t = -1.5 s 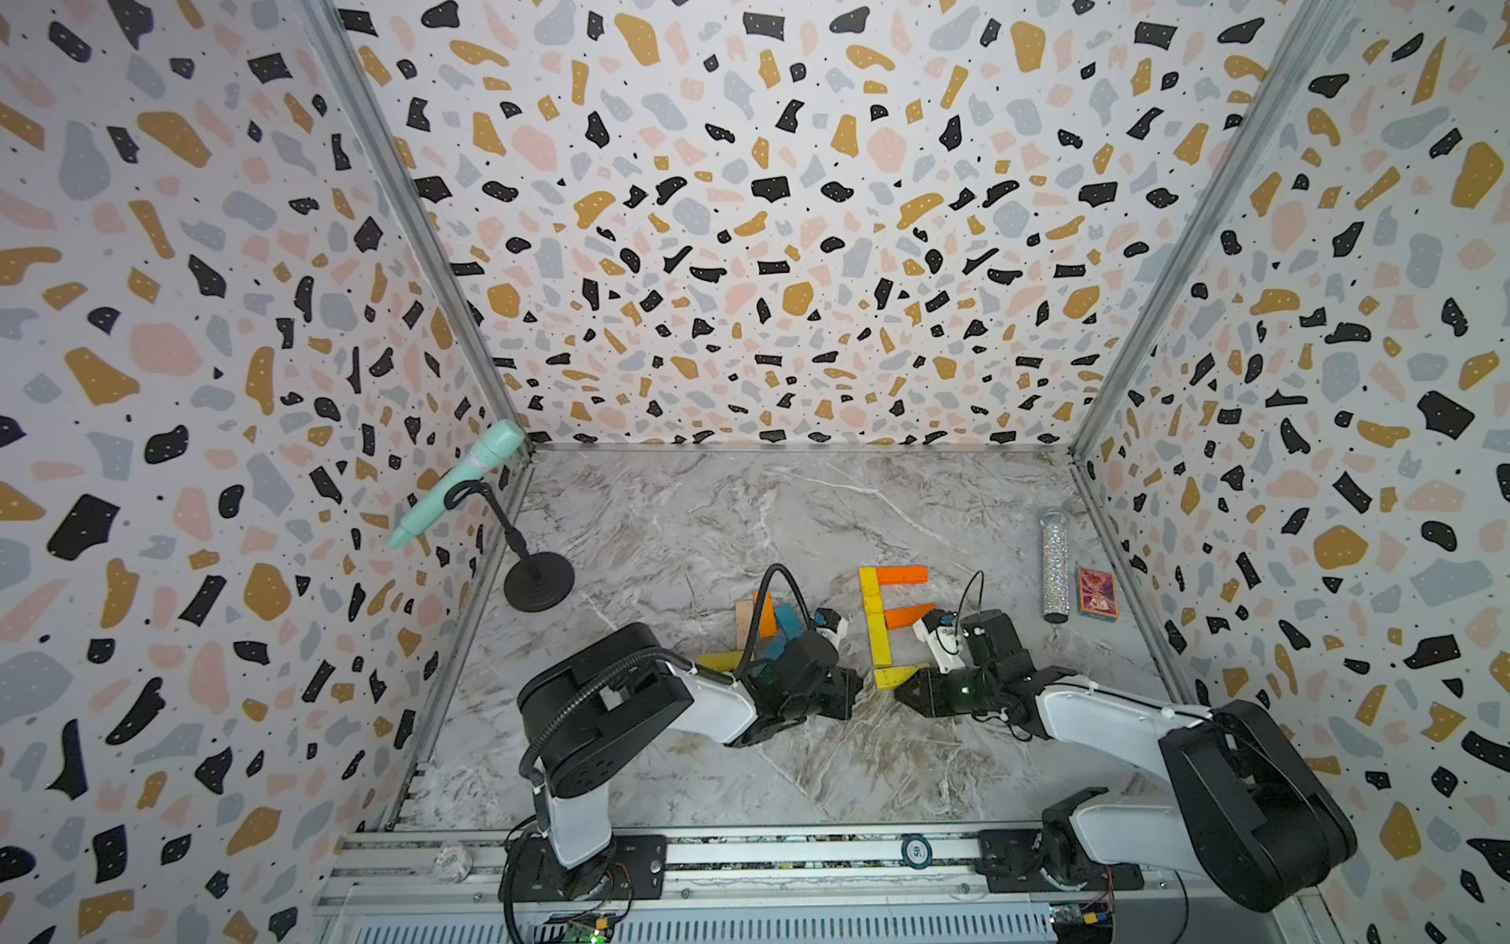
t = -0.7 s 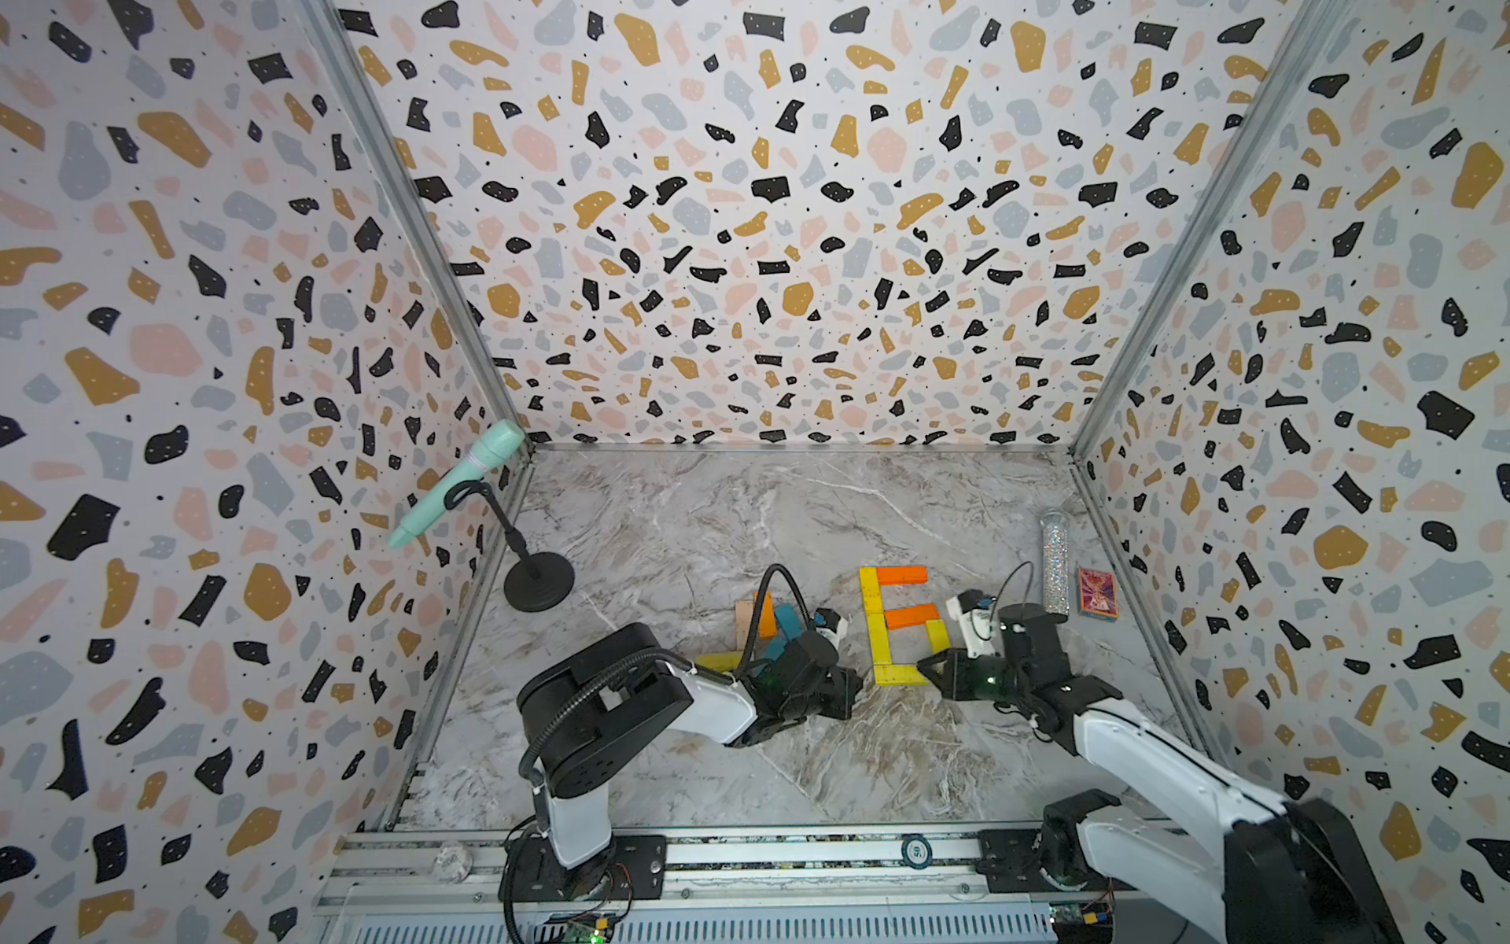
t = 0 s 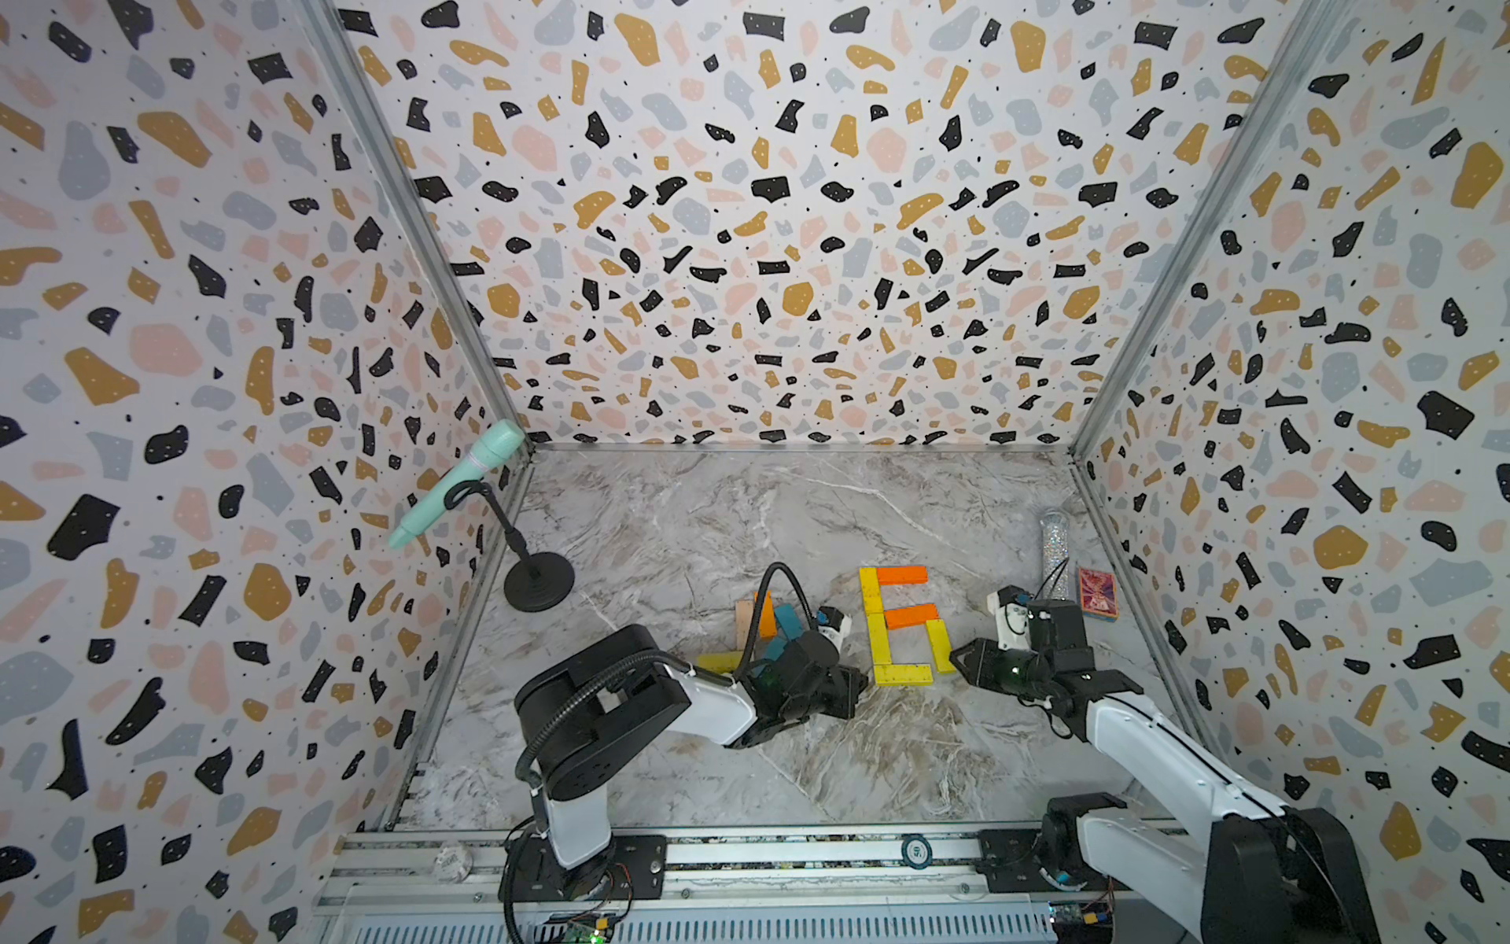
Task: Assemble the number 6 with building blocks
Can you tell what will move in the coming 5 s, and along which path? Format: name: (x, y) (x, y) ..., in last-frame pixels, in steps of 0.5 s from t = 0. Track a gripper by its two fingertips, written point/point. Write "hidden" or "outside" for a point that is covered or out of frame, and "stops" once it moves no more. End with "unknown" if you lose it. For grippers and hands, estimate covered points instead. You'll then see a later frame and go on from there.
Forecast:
left gripper: (866, 675)/(866, 684) (865, 677)/(865, 686) (864, 679)/(864, 688) (864, 680)/(864, 689) (864, 680)/(864, 689) (864, 682)/(864, 691) (864, 682)/(864, 691) (852, 654)/(854, 663) (847, 642)/(849, 651) stops
right gripper: (951, 654)/(953, 661) (941, 647)/(943, 654) (931, 640)/(933, 647) (922, 637)/(925, 644) (925, 644)/(927, 651) (927, 651)/(930, 658) (932, 628)/(934, 635) (925, 576)/(927, 585) (920, 578)/(922, 588) (922, 586)/(924, 595) (920, 592)/(922, 601)

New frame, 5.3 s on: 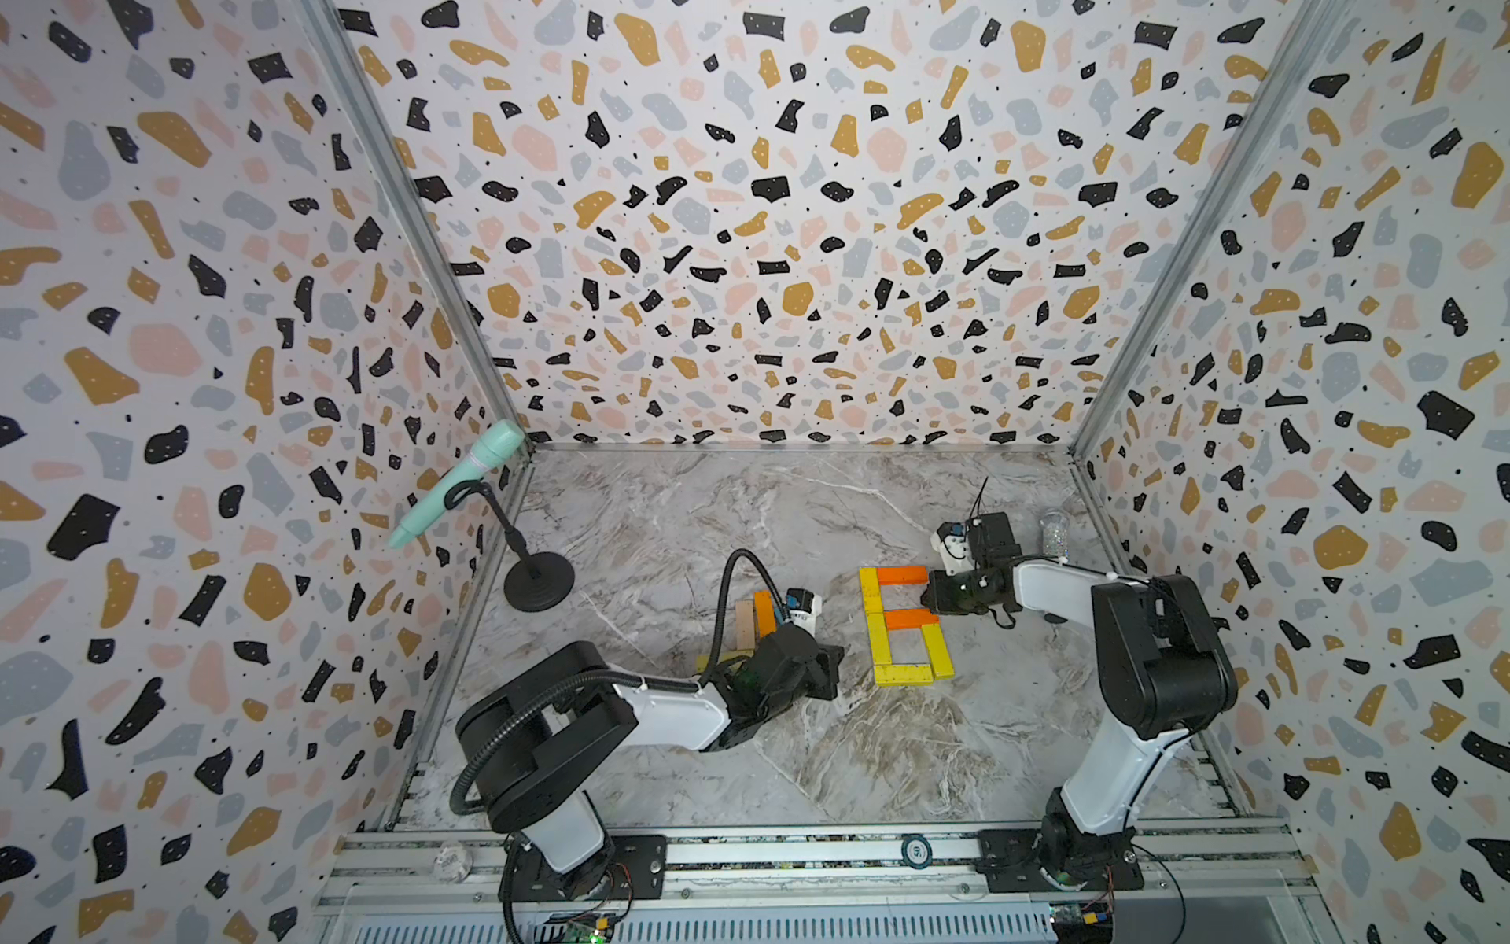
left gripper: (842, 647)/(845, 656) (844, 649)/(845, 658) (849, 658)/(849, 668) (850, 672)/(852, 681) (860, 673)/(862, 683) (867, 674)/(867, 684) (870, 672)/(870, 681) (868, 663)/(868, 672) (863, 656)/(863, 666) (848, 656)/(849, 666) (844, 656)/(846, 665)
right gripper: (920, 595)/(922, 604) (946, 593)/(948, 602) (946, 632)/(948, 641) (952, 653)/(955, 663) (955, 646)/(958, 655) (951, 645)/(953, 654) (942, 639)/(945, 650) (927, 626)/(931, 642) stops

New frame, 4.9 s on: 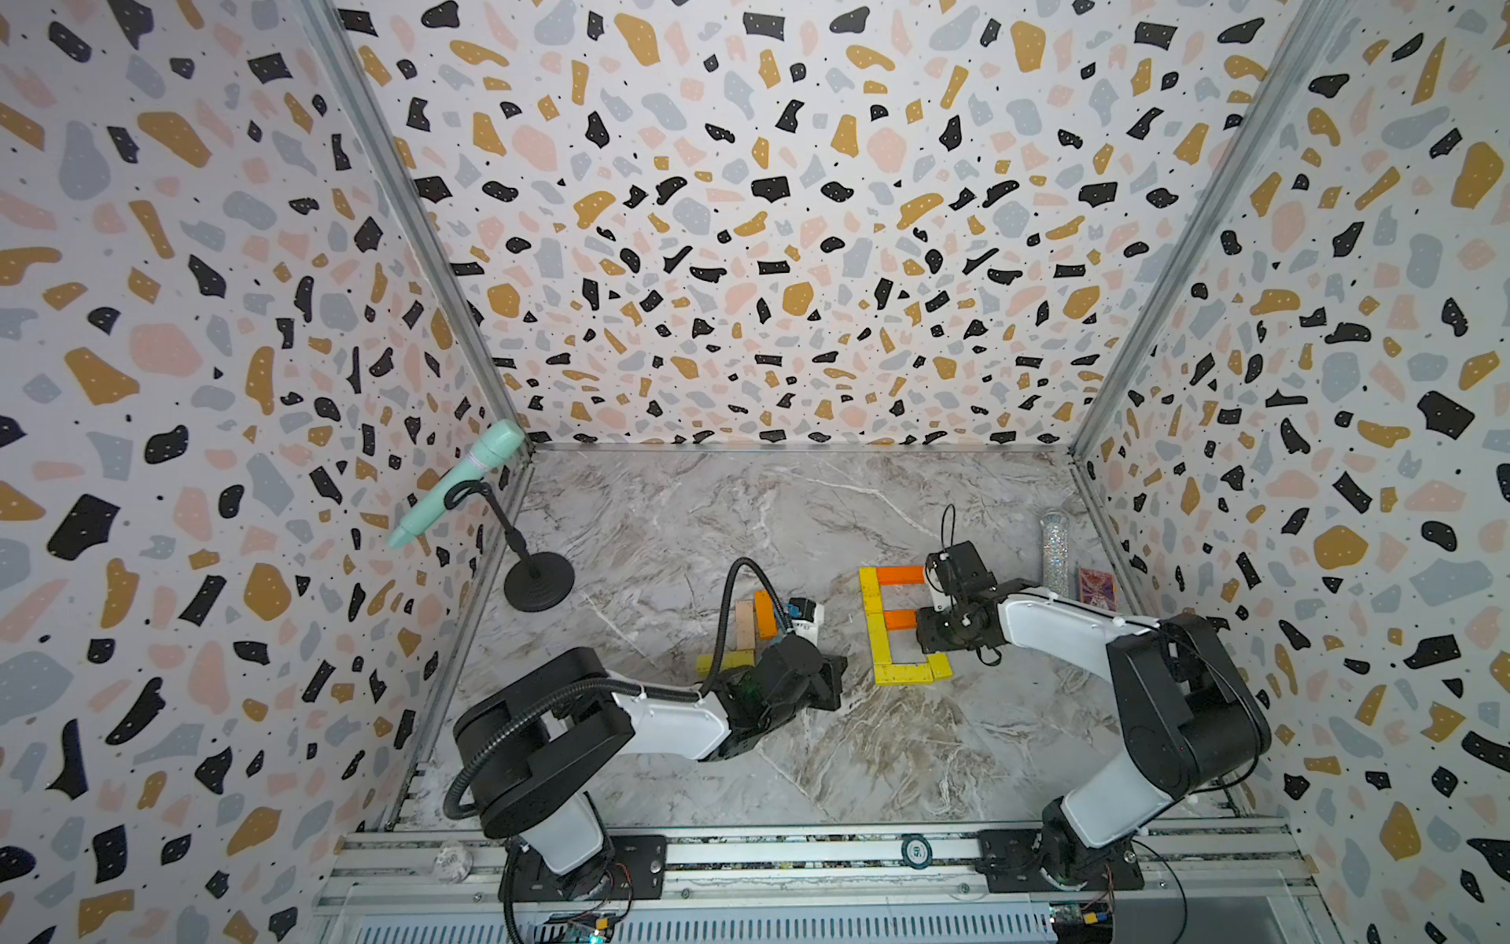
teal block: (793, 628) (793, 628) (793, 628) (793, 628) (796, 628) (805, 616) (797, 600) (788, 591) (790, 587) (799, 581) (800, 578)
left gripper: (845, 656)/(847, 666) (843, 655)/(844, 664) (810, 620)/(813, 642) (726, 571)/(735, 617) (703, 592)/(713, 637) stops
right gripper: (915, 625)/(920, 647) (918, 621)/(923, 643) (894, 606)/(904, 630) (810, 597)/(830, 627) (776, 615)/(795, 642) (781, 604)/(803, 628) (781, 594)/(804, 618) (778, 597)/(800, 621) (781, 603)/(800, 628) (785, 595)/(802, 617) (785, 616)/(804, 641)

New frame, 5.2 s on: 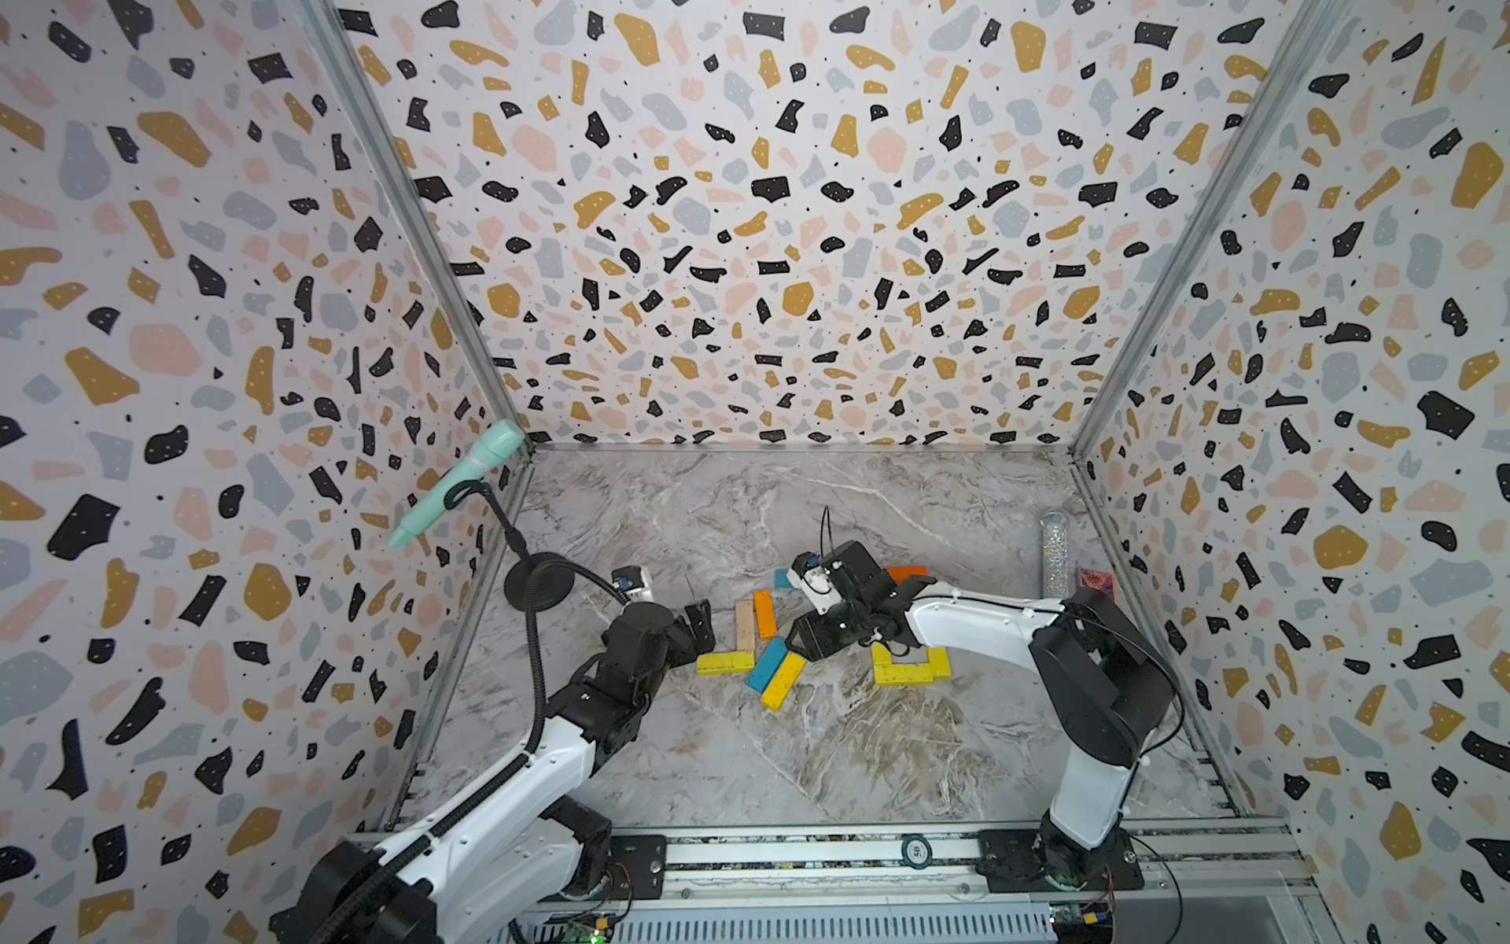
golden yellow block: (783, 680) (779, 687) (767, 704) stops
left gripper: (705, 602)/(715, 644) (708, 597)/(717, 642) (700, 581)/(709, 624) (730, 580)/(736, 619) (739, 578)/(741, 613) (740, 601)/(741, 635) (760, 612)/(761, 644) (781, 613)/(782, 644) (795, 606)/(796, 640) (790, 572)/(783, 620) (789, 565)/(778, 615)
right gripper: (788, 632)/(807, 658) (769, 658)/(790, 684) (740, 651)/(765, 675) (756, 630)/(780, 654) (756, 637)/(779, 662) (752, 632)/(773, 657) (778, 626)/(801, 654) (809, 620)/(834, 651) (828, 616)/(854, 649) stops

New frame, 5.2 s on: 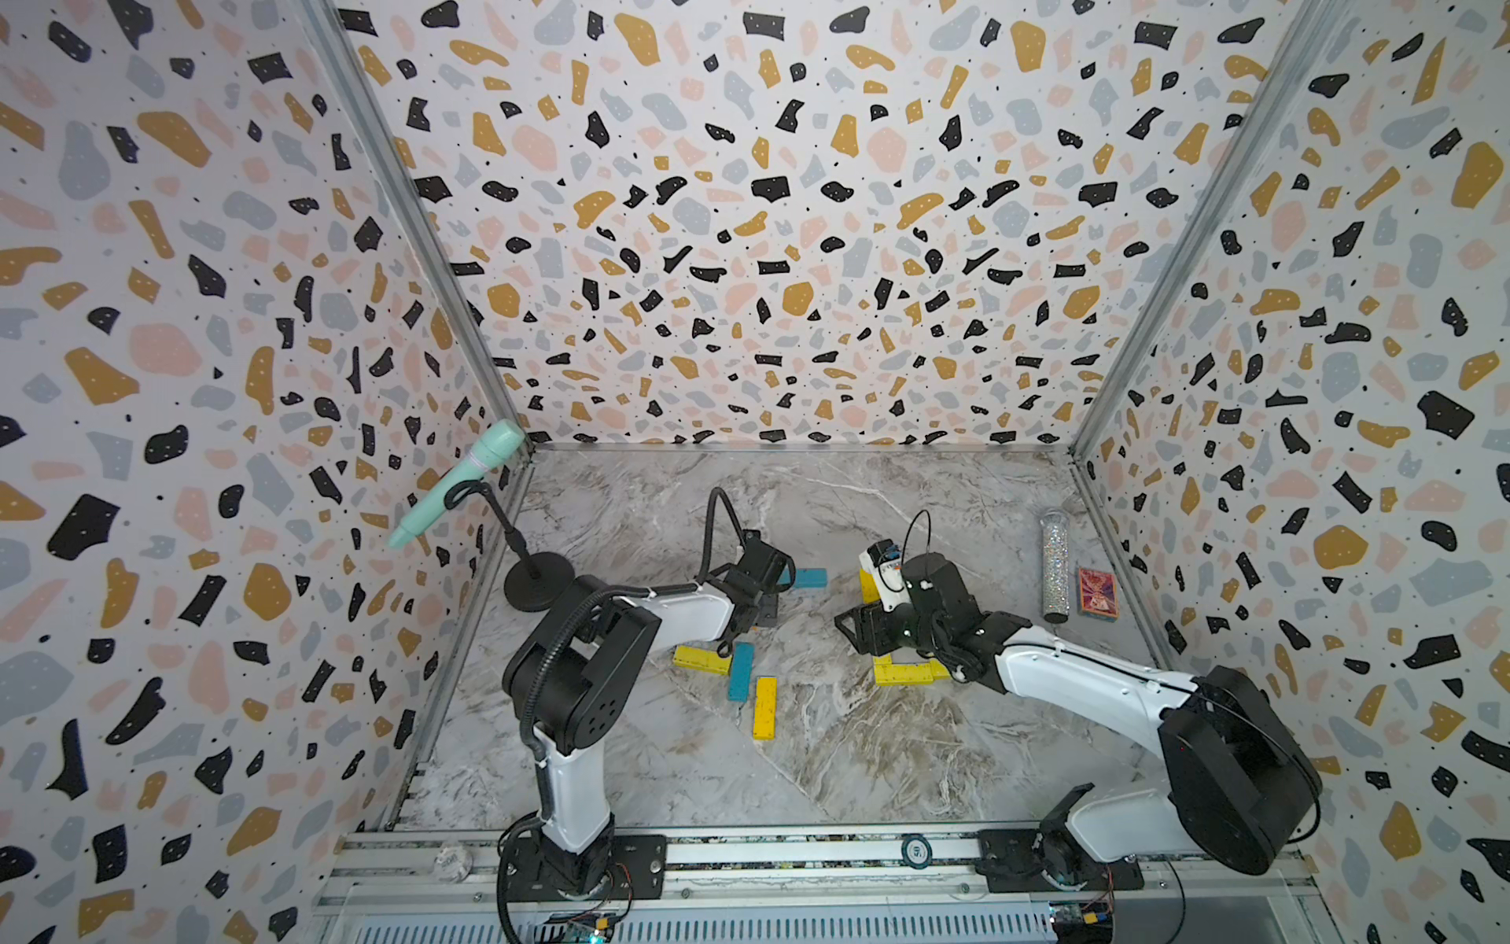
left gripper: (788, 562)/(776, 614) (787, 562)/(779, 612) (786, 562)/(781, 611) (770, 562)/(769, 590) (771, 573)/(769, 602) (768, 577)/(766, 605) (766, 578)/(764, 607) (763, 576)/(761, 605) (758, 572)/(754, 602) (750, 574)/(746, 604) (743, 574)/(741, 605)
right gripper: (835, 621)/(859, 651) (826, 605)/(848, 632) (816, 590)/(838, 614) (801, 570)/(821, 591) (793, 566)/(812, 585) (783, 568)/(801, 588) (772, 573)/(792, 594) (767, 573)/(789, 594) (769, 566)/(792, 585) (792, 579)/(813, 595) (798, 592)/(819, 609)

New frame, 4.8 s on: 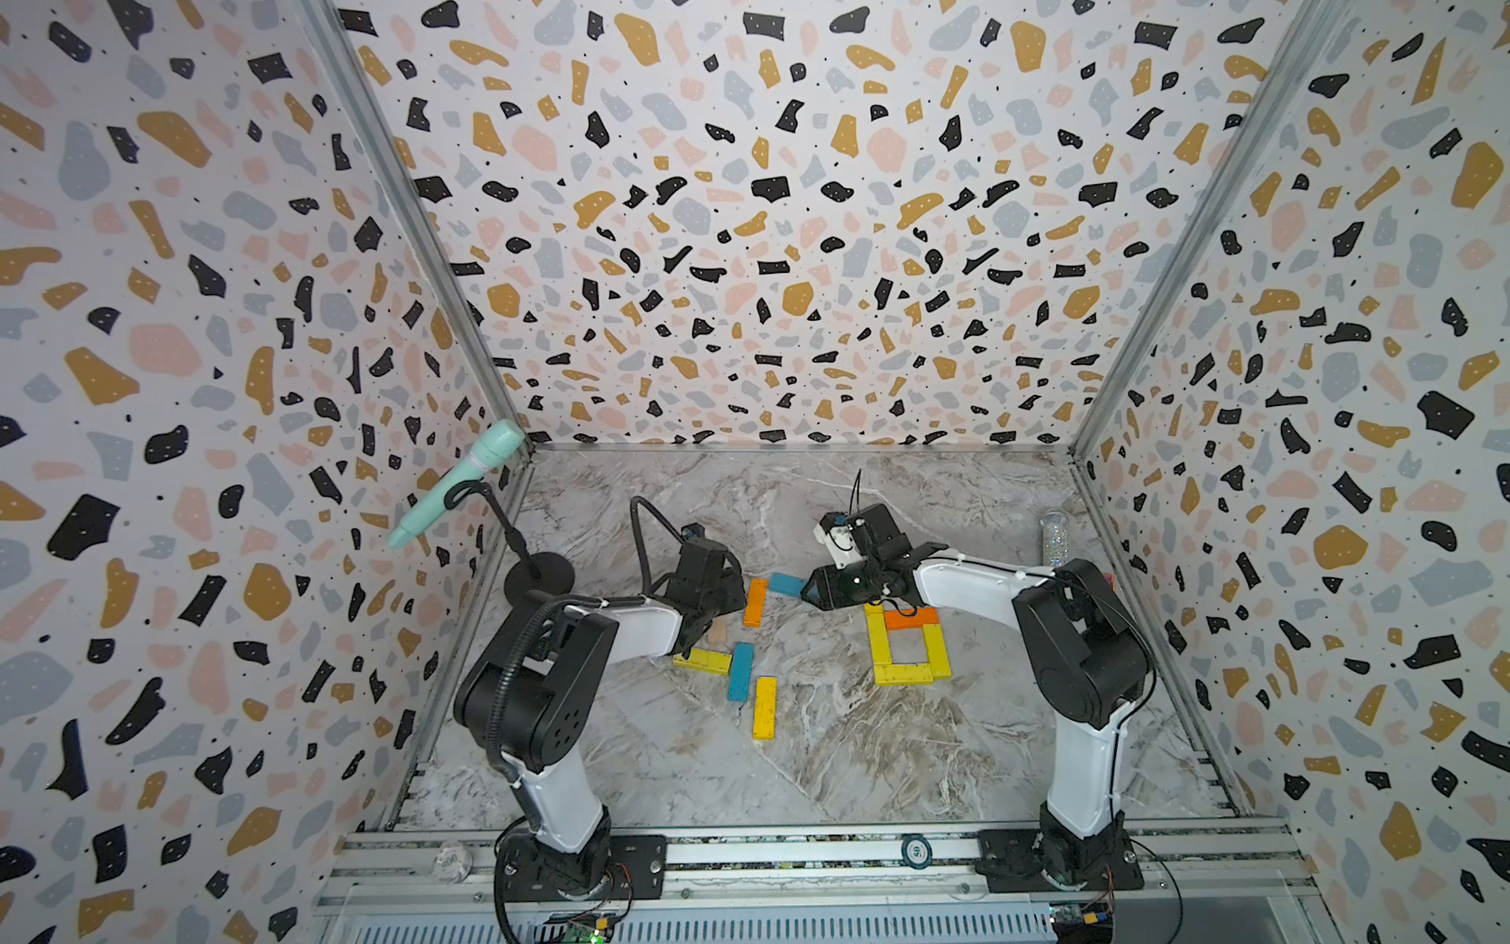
left gripper: (743, 576)/(741, 607) (745, 573)/(742, 603) (745, 573)/(743, 600) (731, 571)/(731, 598) (729, 580)/(729, 608) (731, 576)/(731, 603) (733, 573)/(733, 599) (737, 570)/(736, 596) (741, 569)/(739, 595) (730, 569)/(730, 598) (702, 569)/(707, 608)
right gripper: (800, 592)/(821, 609) (797, 589)/(818, 606) (789, 591)/(811, 609) (756, 624)/(786, 648) (755, 626)/(781, 647) (768, 604)/(795, 626) (781, 582)/(809, 605) (791, 576)/(815, 598) (788, 583)/(809, 602) (783, 607)/(805, 628) (772, 667)/(795, 694)

